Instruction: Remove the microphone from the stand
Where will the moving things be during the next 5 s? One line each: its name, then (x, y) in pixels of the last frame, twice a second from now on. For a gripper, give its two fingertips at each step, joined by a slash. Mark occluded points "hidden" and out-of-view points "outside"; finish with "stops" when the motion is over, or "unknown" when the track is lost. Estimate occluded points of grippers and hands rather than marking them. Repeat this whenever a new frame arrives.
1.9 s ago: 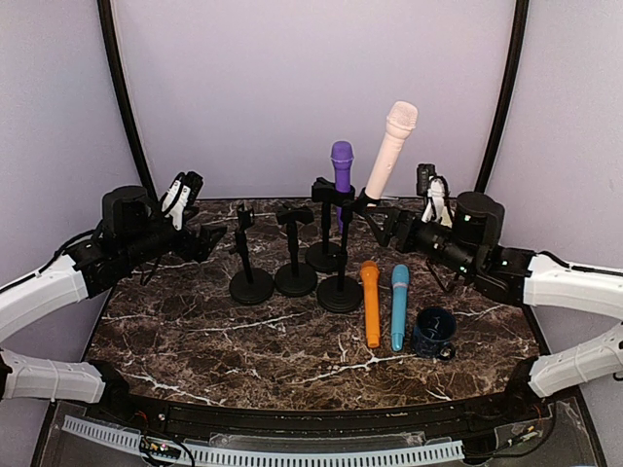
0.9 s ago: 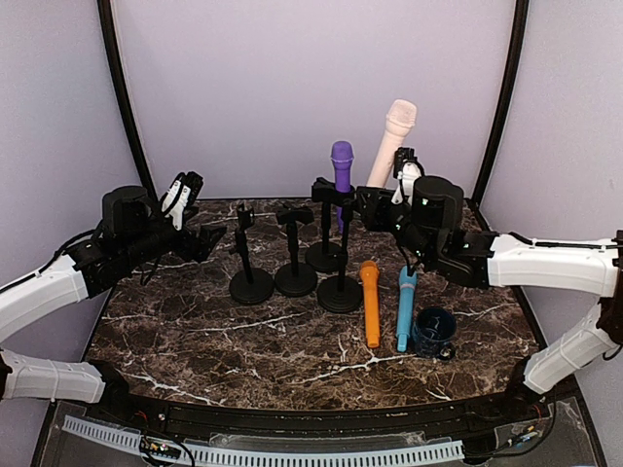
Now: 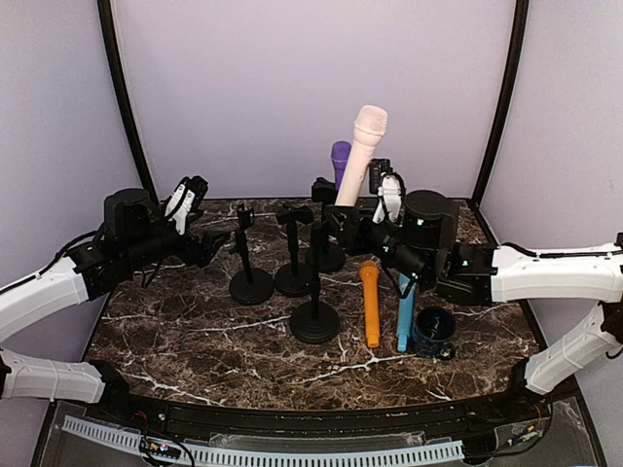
pale pink microphone: (359, 161) (347, 171) (349, 174) (349, 174) (349, 174) (342, 170) stops
robot's left gripper: (204, 213)/(230, 234) (237, 229)/(258, 258) (261, 267)/(284, 293) (276, 281)/(297, 303) (284, 286)/(298, 300) (291, 291)/(296, 296) (296, 295)/(299, 298) (299, 299)/(302, 299) (291, 306)/(299, 302) (282, 288)/(298, 289) (291, 294)/(300, 294)
robot's right gripper: (328, 209)/(342, 208) (313, 223)/(330, 220) (332, 221)/(367, 216) (385, 214)/(417, 217) (402, 212)/(432, 219) (402, 214)/(432, 221) (401, 215)/(431, 222) (400, 217)/(430, 225) (399, 218)/(428, 226) stops

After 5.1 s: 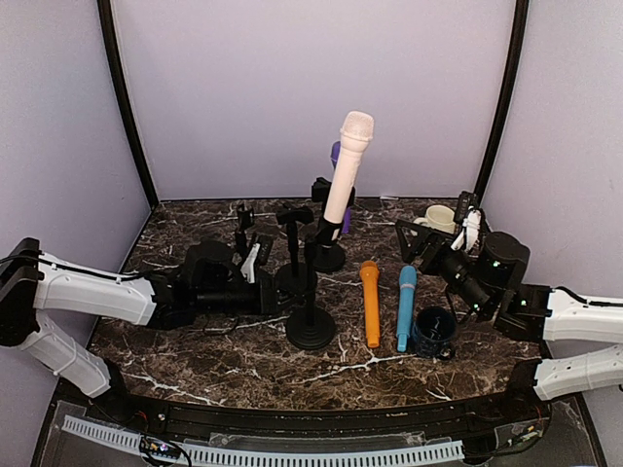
robot's left gripper: (293, 294)/(300, 294) (298, 297)/(300, 295) (294, 303)/(302, 297) (279, 276)/(304, 291) (277, 280)/(308, 308) (288, 276)/(313, 301) (285, 277)/(310, 303) (290, 285)/(306, 302) (288, 303)/(301, 314) (278, 289)/(302, 311) (282, 282)/(307, 311)
robot's right gripper: (399, 222)/(428, 230) (399, 222)/(428, 230) (399, 222)/(428, 230) (404, 224)/(433, 232) (409, 225)/(437, 234) (414, 225)/(443, 235) (414, 225)/(443, 235) (413, 225)/(442, 235) (408, 229)/(438, 238) stops

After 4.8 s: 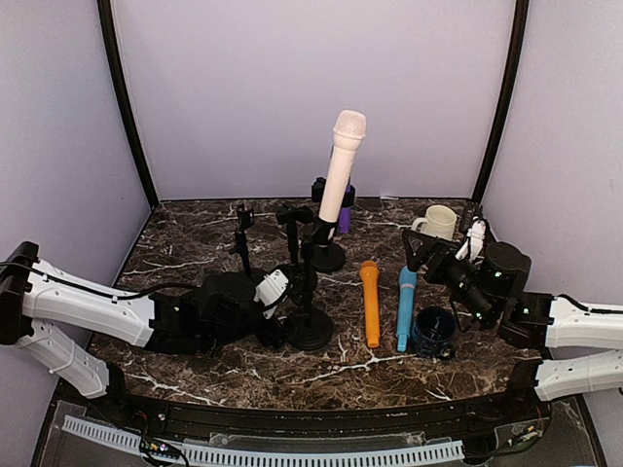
pale pink microphone: (341, 167) (341, 167) (341, 167) (341, 167) (338, 167) (332, 167) (331, 196) (331, 210) stops
black stand with tilted clip: (310, 300) (310, 300) (310, 300) (310, 300) (310, 300) (308, 300) (306, 309) stops
robot's left gripper: (281, 286)/(306, 315) (286, 282)/(305, 304) (292, 291)/(303, 304) (294, 295)/(304, 305) (294, 297)/(304, 303) (293, 301)/(300, 302) (278, 295)/(295, 297) (276, 270)/(300, 287) (285, 271)/(311, 290) (293, 277)/(307, 287) (299, 278)/(307, 285)
robot's right gripper: (405, 231)/(435, 240) (406, 230)/(436, 239) (406, 230)/(436, 239) (406, 230)/(436, 239) (406, 230)/(435, 239) (404, 231)/(433, 240) (404, 232)/(433, 241) (382, 233)/(412, 235) (335, 213)/(362, 209) (316, 200)/(342, 199) (324, 200)/(334, 198)

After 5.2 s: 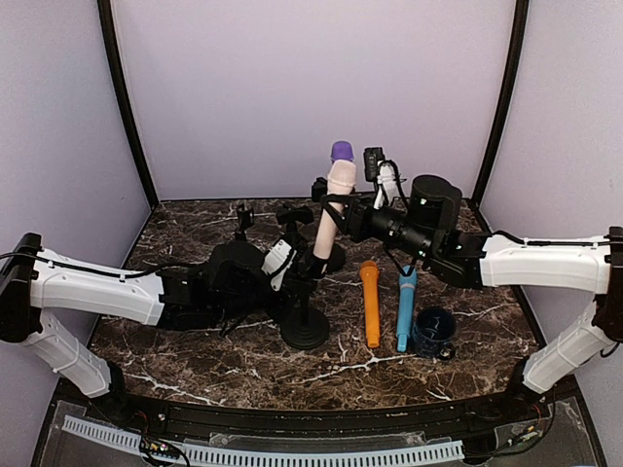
pale pink microphone: (333, 209) (335, 209) (343, 210) (351, 207) (355, 204) (359, 202) (375, 179) (409, 207) (399, 256) (389, 286) (388, 296)
black stand with tilted clip: (306, 311) (307, 312) (308, 313) (308, 313) (309, 312) (310, 310) (311, 310) (285, 297) stops
robot's left gripper: (299, 278)/(307, 285) (300, 280)/(308, 287) (302, 281)/(310, 288) (305, 279)/(313, 286) (306, 278)/(315, 285) (306, 279)/(314, 286) (304, 278)/(312, 285) (271, 265)/(280, 270) (262, 263)/(282, 274) (245, 252)/(274, 267) (238, 259)/(268, 273)
robot's right gripper: (322, 201)/(332, 198) (325, 204)/(333, 198) (337, 198)/(346, 196) (344, 194)/(355, 195) (349, 194)/(360, 195) (353, 187)/(364, 188) (373, 155)/(383, 158) (408, 182)/(420, 185) (389, 248)/(400, 250) (382, 271)/(393, 273) (378, 268)/(396, 273)

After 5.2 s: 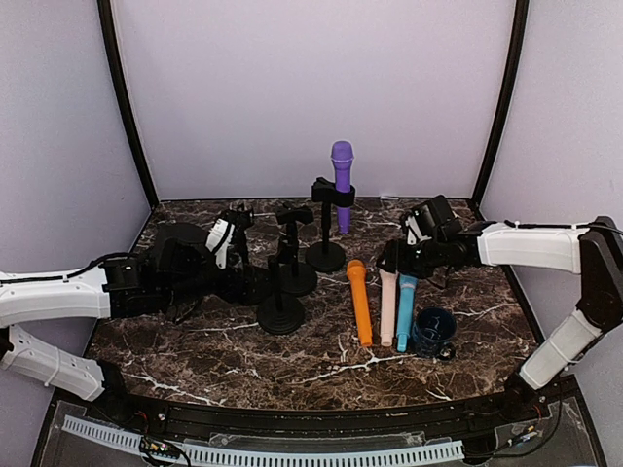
purple microphone: (343, 183) (343, 183) (343, 183) (343, 183) (342, 182) (340, 181) (338, 180) (339, 179) (342, 178) (361, 182) (376, 185)
orange microphone: (360, 301) (353, 302) (361, 301) (369, 301) (371, 301) (371, 301) (371, 301) (371, 301) (371, 301) (372, 311) (374, 321)
black stand with ring holder: (327, 229) (327, 229) (327, 229) (327, 229) (326, 228) (325, 227) (324, 227) (324, 227) (325, 228) (344, 234) (358, 240)
robot's left gripper: (237, 258)/(267, 271) (210, 195)/(236, 201) (229, 181)/(245, 189) (257, 152)/(270, 160) (291, 160)/(302, 171) (305, 169)/(314, 186) (312, 181)/(321, 201) (314, 186)/(318, 195) (314, 185)/(318, 195) (316, 153)/(329, 172) (322, 154)/(332, 173)
robot's right gripper: (377, 263)/(398, 268) (363, 210)/(386, 212) (343, 168)/(367, 164) (320, 153)/(352, 147) (328, 158)/(345, 154) (330, 159)/(342, 153) (326, 159)/(337, 152) (324, 158)/(335, 151) (331, 153)/(344, 147) (370, 151)/(385, 147) (367, 156)/(382, 153)

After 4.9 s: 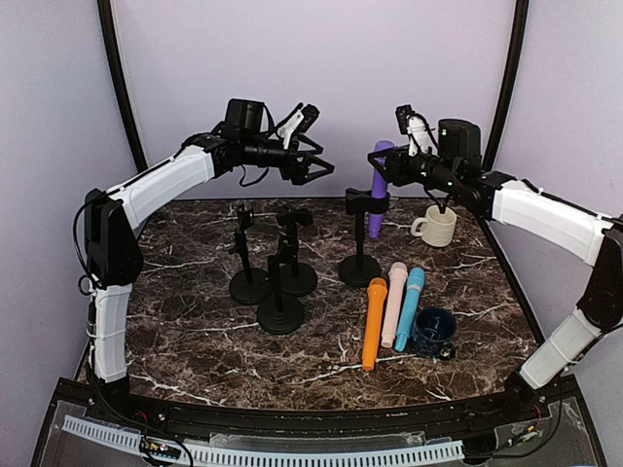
purple microphone: (379, 186) (356, 182) (345, 177) (344, 176) (349, 169) (372, 160) (402, 176) (383, 239) (356, 291) (358, 299) (357, 300)
black stand with ring holder: (361, 240) (337, 235) (329, 229) stops
robot's left gripper: (322, 152)/(332, 170) (320, 166)/(330, 186) (318, 171)/(328, 192) (317, 182)/(326, 201) (319, 189)/(322, 196) (318, 187)/(322, 195) (322, 156)/(333, 174) (256, 129)/(277, 137) (182, 203)/(207, 208) (162, 189)/(190, 195) (160, 189)/(188, 195)
robot's right gripper: (369, 157)/(383, 154) (348, 153)/(361, 150) (335, 152)/(347, 147) (334, 152)/(345, 147) (335, 146)/(346, 141) (369, 121)/(383, 118) (403, 134)/(418, 133) (375, 212)/(388, 214) (346, 256)/(360, 260) (349, 266)/(364, 272) (352, 262)/(373, 269)

